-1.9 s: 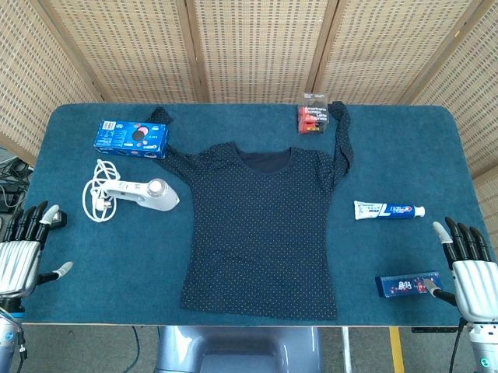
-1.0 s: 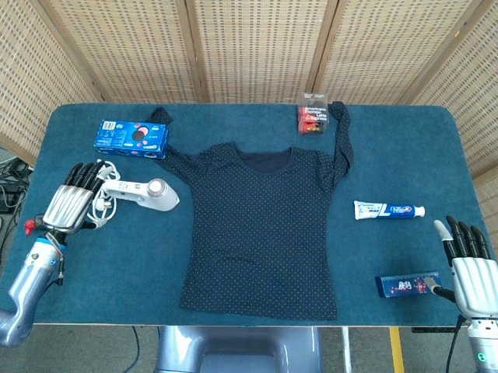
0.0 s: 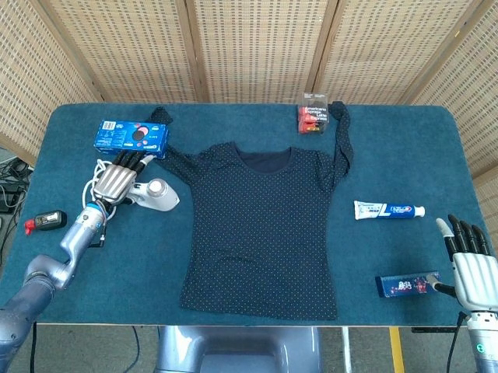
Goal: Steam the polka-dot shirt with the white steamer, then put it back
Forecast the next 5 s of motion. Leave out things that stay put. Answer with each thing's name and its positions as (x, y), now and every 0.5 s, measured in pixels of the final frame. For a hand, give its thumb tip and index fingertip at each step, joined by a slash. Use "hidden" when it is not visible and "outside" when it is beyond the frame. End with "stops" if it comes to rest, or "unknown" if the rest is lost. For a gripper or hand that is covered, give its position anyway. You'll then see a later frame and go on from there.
white handheld steamer with cord: (140, 194) (142, 193) (143, 191) (143, 191) (141, 190) (136, 183) (158, 164) (200, 171) (214, 181) (219, 189) (223, 195)
left robot hand: (132, 202)/(153, 156) (135, 198)/(156, 155) (137, 195)/(158, 153) (138, 195)/(149, 168) (135, 196)/(143, 174) (129, 189)/(138, 167) (149, 170)/(158, 148) (197, 176)/(207, 155) (216, 186)/(226, 166) (219, 195)/(230, 175) (222, 202)/(234, 182)
right robot hand: (428, 276)/(438, 219) (425, 277)/(433, 220) (424, 278)/(431, 221) (421, 279)/(429, 222) (420, 280)/(427, 222) (419, 280)/(426, 222) (423, 278)/(430, 221) (425, 277)/(434, 219) stops

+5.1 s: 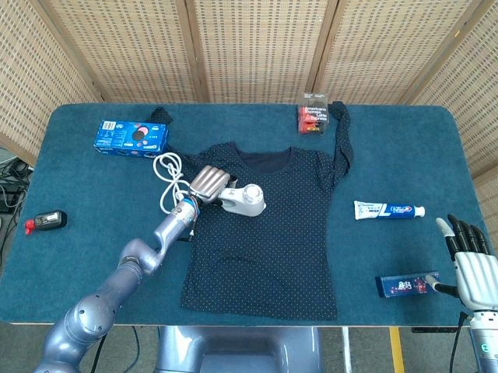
white handheld steamer with cord: (224, 196) (233, 209) (240, 224) (248, 239) (255, 254) (257, 262) (243, 249) (233, 240) (234, 244) (239, 258) (238, 263)
left robot hand: (223, 203)/(235, 183) (232, 215)/(246, 197) (237, 228)/(255, 212) (243, 243)/(263, 228) (249, 259)/(270, 245) (251, 267)/(273, 253) (238, 253)/(258, 238) (228, 243)/(247, 227) (228, 247)/(249, 233) (233, 260)/(256, 247) (231, 267)/(255, 254)

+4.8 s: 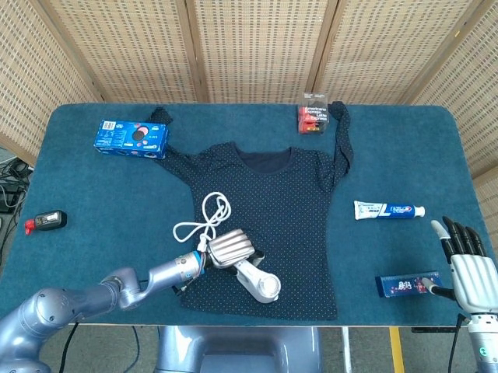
white handheld steamer with cord: (243, 267) (232, 257) (218, 249) (223, 264) (231, 283) (221, 270) (209, 260) (190, 225) (153, 189) (136, 183) (137, 187)
left robot hand: (237, 271)/(261, 259) (223, 260)/(247, 246) (209, 252)/(231, 236) (216, 267)/(240, 253) (224, 285)/(249, 274) (214, 274)/(237, 260) (200, 262)/(222, 247) (178, 228)/(196, 209) (142, 194)/(151, 172) (125, 188)/(130, 165) (122, 191)/(128, 154)
right robot hand: (423, 279)/(433, 221) (423, 280)/(431, 221) (421, 281)/(430, 222) (423, 280)/(431, 221) (423, 280)/(431, 221) (421, 281)/(428, 222) (419, 282)/(426, 223) (416, 284)/(423, 225) (414, 286)/(418, 226) stops

